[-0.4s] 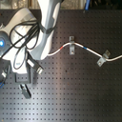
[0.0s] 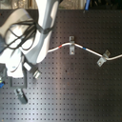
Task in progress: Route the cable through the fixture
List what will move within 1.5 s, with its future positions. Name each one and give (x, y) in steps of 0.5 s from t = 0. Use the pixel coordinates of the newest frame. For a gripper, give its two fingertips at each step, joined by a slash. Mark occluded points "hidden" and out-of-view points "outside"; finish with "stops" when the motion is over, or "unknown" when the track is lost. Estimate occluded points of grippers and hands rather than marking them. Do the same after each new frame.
robot's right gripper: (25, 55)/(25, 54) (25, 57)/(25, 56) (27, 56)/(27, 55) (28, 56)/(28, 54)

